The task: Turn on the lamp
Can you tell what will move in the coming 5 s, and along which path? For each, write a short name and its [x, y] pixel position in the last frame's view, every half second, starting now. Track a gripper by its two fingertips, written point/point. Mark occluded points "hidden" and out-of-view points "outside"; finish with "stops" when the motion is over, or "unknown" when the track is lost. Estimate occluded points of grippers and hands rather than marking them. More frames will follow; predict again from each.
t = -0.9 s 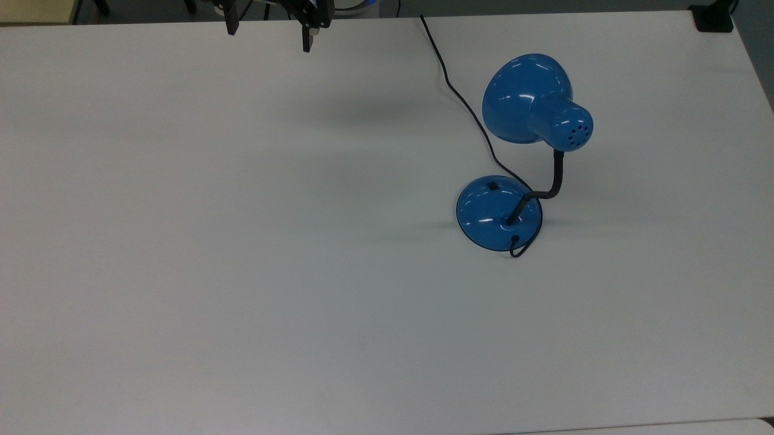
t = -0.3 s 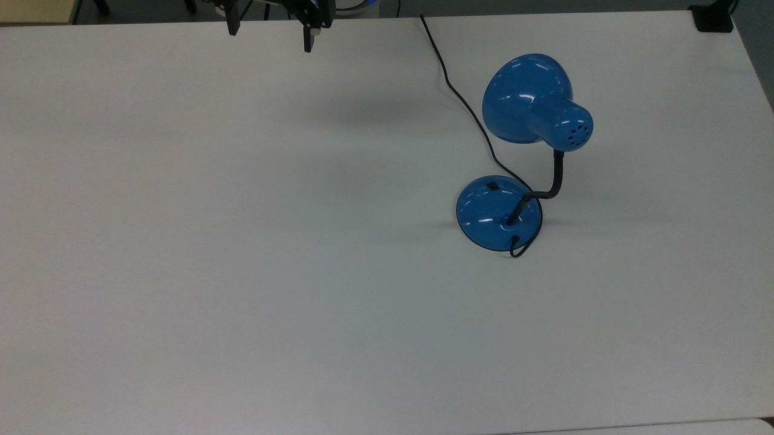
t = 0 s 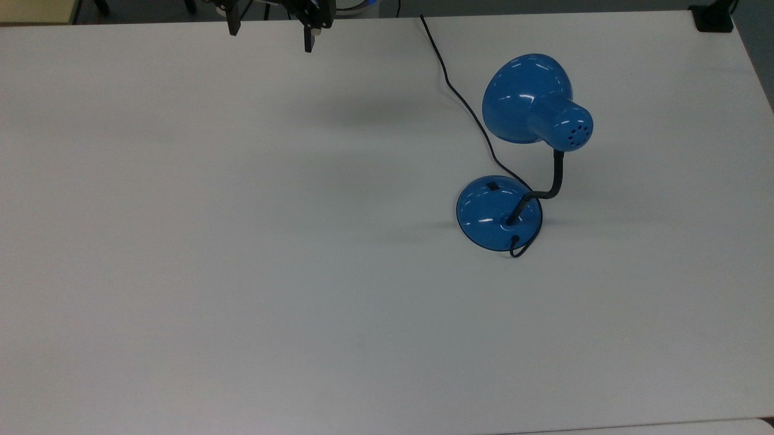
gripper: [239, 30]/[306, 45] [244, 29]/[312, 39] [253, 27]/[318, 17] [266, 31]/[329, 19] [289, 37]/[322, 30] [320, 36]/[321, 36] [333, 36]/[333, 36] [347, 35]/[348, 34] [383, 37]/[384, 37] [420, 59]/[420, 59] [463, 97]/[463, 97]

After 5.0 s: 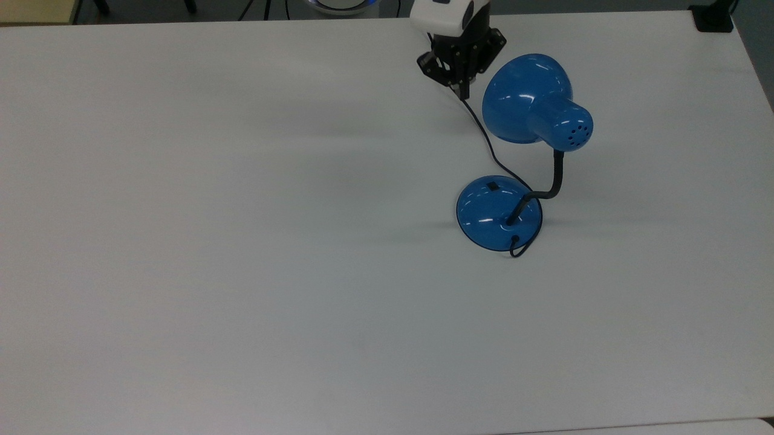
gripper: [463, 98]/[464, 97] [476, 129]/[477, 129] [487, 155]/[487, 155] [490, 175]/[490, 175] [494, 180]/[494, 180] [495, 187]/[495, 187] [497, 189]/[497, 189] [497, 191]/[497, 191] [496, 191]/[497, 191] [481, 143]/[482, 143] [455, 100]/[487, 100]

